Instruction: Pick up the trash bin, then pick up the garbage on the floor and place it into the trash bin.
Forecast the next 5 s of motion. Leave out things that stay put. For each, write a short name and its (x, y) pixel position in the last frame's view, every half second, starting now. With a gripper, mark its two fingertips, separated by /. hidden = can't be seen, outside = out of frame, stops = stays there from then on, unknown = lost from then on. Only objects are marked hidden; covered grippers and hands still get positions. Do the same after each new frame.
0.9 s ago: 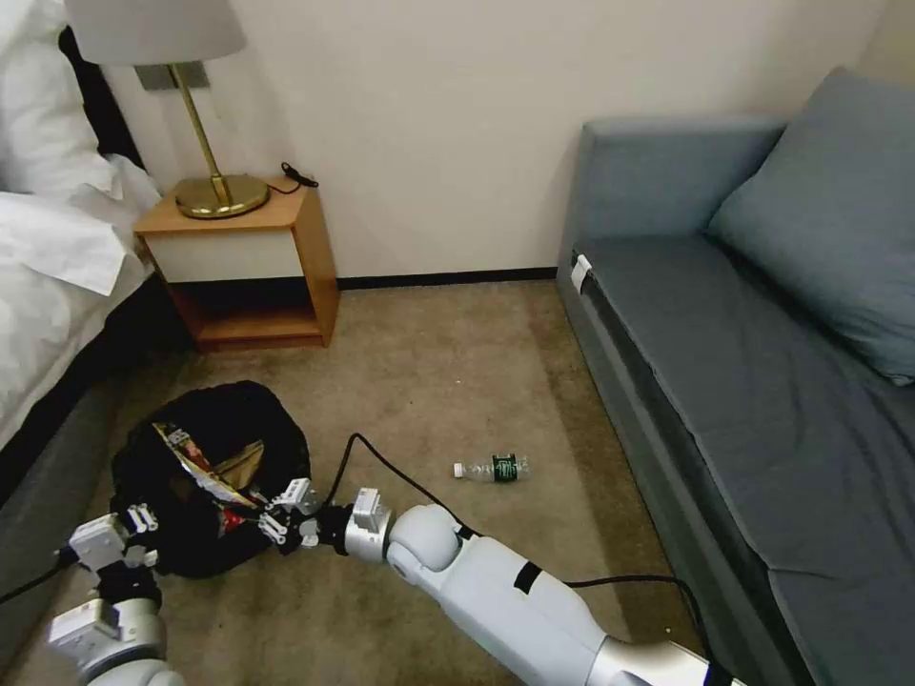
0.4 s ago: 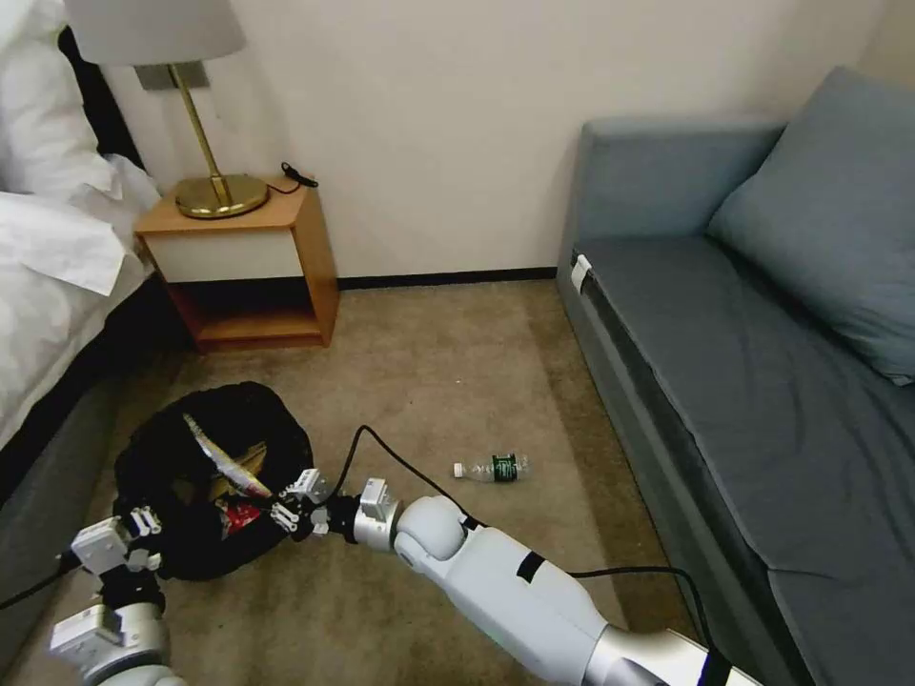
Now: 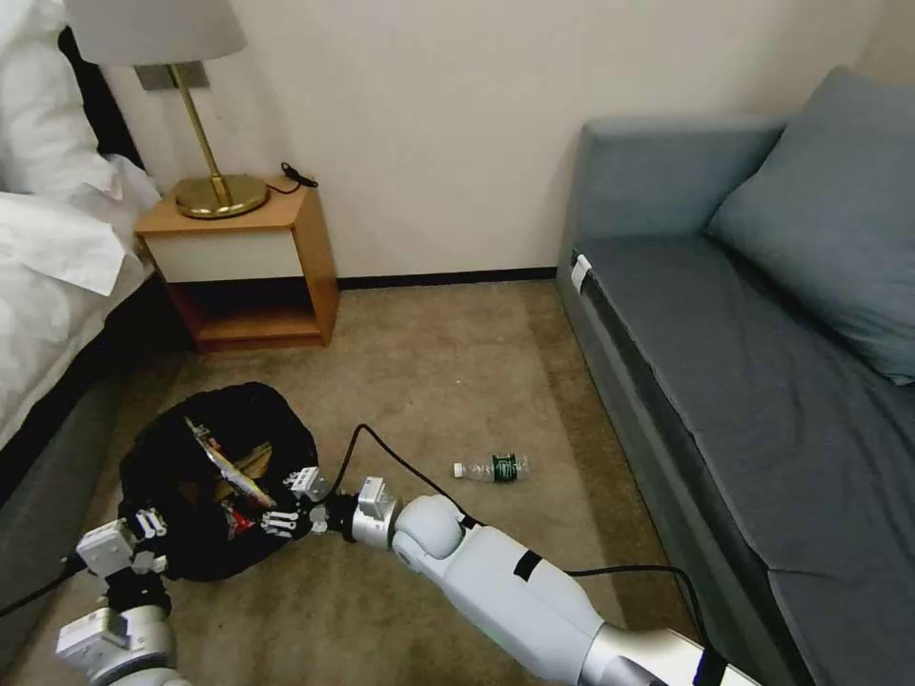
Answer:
black and gold snack wrapper: (229, 466) (230, 491) (224, 498) (225, 499) (226, 500) stops
clear plastic bottle with green label: (492, 469) (492, 469) (492, 469) (492, 469) (491, 470) (491, 472) (487, 476) (473, 466) (411, 428) (294, 420) (229, 452)
robot's right gripper: (257, 481)/(238, 509) (273, 461)/(236, 518) (392, 437)/(369, 482) (481, 452)/(464, 491) (492, 448)/(475, 486) (496, 448)/(479, 486) (495, 461)/(484, 491) (490, 475)/(486, 487) (434, 420)/(428, 431) (282, 410)/(269, 424) (239, 469)/(226, 485)

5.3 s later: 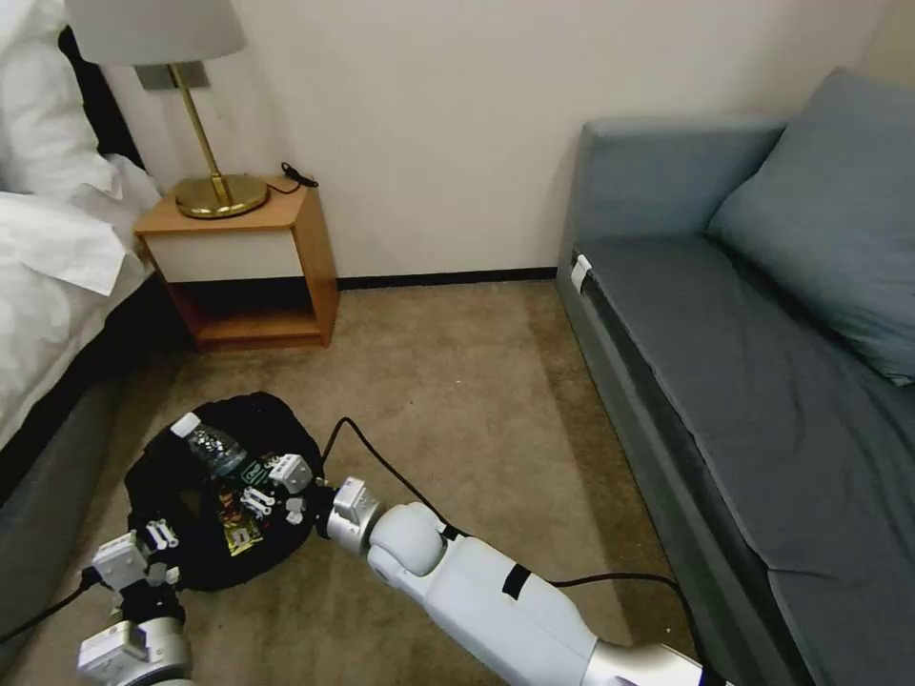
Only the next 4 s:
trash bin with black liner: (223, 492) (223, 492) (222, 492) (212, 483) (230, 463) (245, 465) stops
black and gold snack wrapper: (234, 507) (233, 509) (239, 506) (244, 492) (257, 464) (264, 466) stops
clear plastic bottle with green label: (227, 457) (219, 486) (224, 529) (236, 525) hidden hidden hidden hidden hidden
robot's left gripper: (144, 498)/(149, 496) (143, 498)/(149, 495) (140, 503)/(145, 500) (137, 520)/(140, 516) (167, 501)/(169, 497) (153, 512)/(171, 479) (115, 506)/(159, 455) (113, 435)/(196, 412) (165, 433)/(247, 422)
robot's right gripper: (237, 461)/(223, 477) (247, 452)/(208, 500) (325, 380)/(276, 419) (474, 324)/(427, 341) (525, 340)/(478, 356) (523, 352)/(476, 365) (534, 356)/(487, 369) (544, 360)/(495, 371) (551, 378)/(499, 389)

